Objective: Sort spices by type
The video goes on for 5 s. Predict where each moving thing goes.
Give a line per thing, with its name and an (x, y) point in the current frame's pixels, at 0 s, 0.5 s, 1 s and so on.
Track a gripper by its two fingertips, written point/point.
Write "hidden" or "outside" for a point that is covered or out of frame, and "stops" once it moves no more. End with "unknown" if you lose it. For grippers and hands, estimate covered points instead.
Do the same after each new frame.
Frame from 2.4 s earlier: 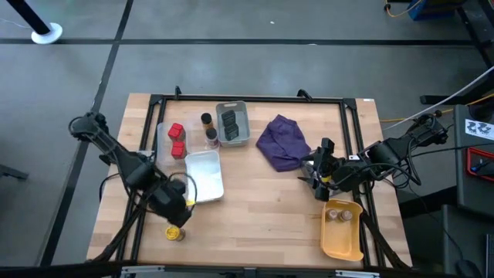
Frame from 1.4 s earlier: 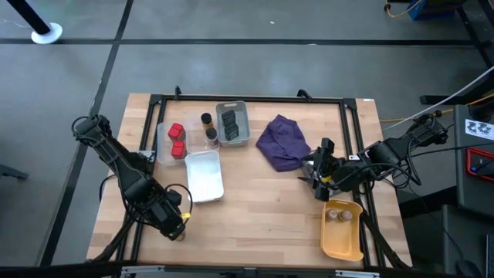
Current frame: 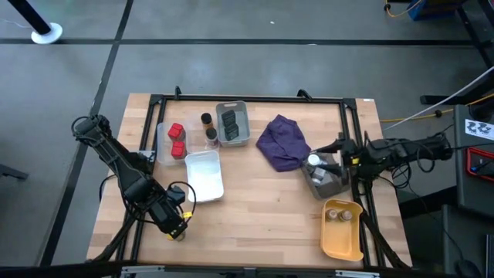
robot's left gripper: (169, 217)/(177, 227) (170, 216)/(178, 226) (170, 216)/(178, 226) (170, 217)/(179, 226) (170, 217)/(179, 226) (169, 218)/(178, 226) (165, 227)/(175, 235) (166, 229)/(175, 238) (169, 237)/(179, 245) (169, 237)/(179, 245) (172, 232)/(182, 240)
robot's right gripper: (316, 166)/(316, 152) (313, 173)/(312, 160) stops

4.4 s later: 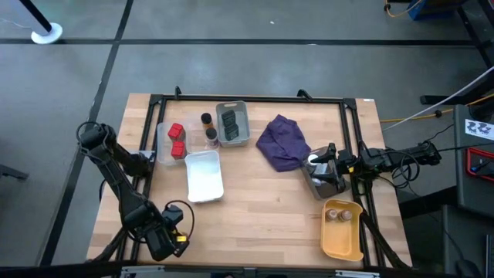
robot's left gripper: (169, 237)/(179, 245) (173, 234)/(182, 242) (173, 231)/(182, 238) (176, 234)/(185, 241) (177, 233)/(186, 241) (178, 232)/(186, 241) (179, 233)/(188, 241) stops

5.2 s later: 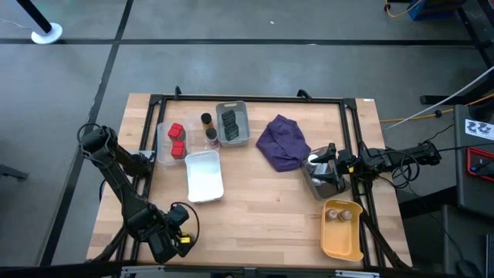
yellow-capped spice jar: (184, 236) (184, 236) (184, 236) hidden hidden hidden hidden hidden hidden (199, 209) (195, 184)
robot's left gripper: (178, 230)/(191, 243) (178, 233)/(191, 248) (177, 232)/(190, 246) (176, 232)/(189, 246) (179, 230)/(192, 243) (181, 231)/(194, 244) (179, 231)/(192, 244) (182, 239)/(191, 247) (184, 237)/(192, 244) (194, 213)/(201, 218) (190, 174)/(199, 177)

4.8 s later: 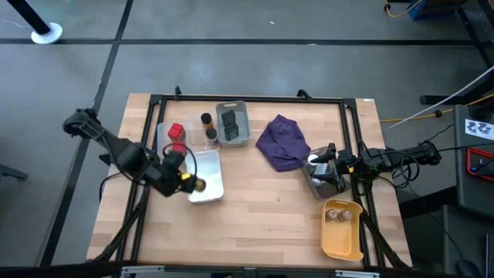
yellow-capped spice jar: (195, 184) hidden hidden hidden hidden hidden hidden (212, 162) stops
robot's left gripper: (187, 184)/(196, 187) (194, 167)/(204, 170) (200, 165)/(210, 169) (205, 160)/(215, 164) (206, 160)/(216, 164) (205, 159)/(216, 165) (205, 161)/(216, 169) (206, 152)/(215, 163) (199, 133)/(203, 148) (198, 138)/(197, 155) (188, 142)/(186, 157)

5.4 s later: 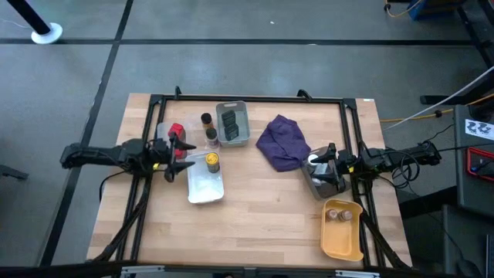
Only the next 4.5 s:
robot's right gripper: (313, 175)/(310, 162) (313, 175)/(310, 162) (312, 166)/(312, 152) (315, 162)/(316, 147) (311, 161)/(313, 146) (307, 157)/(311, 142) stops

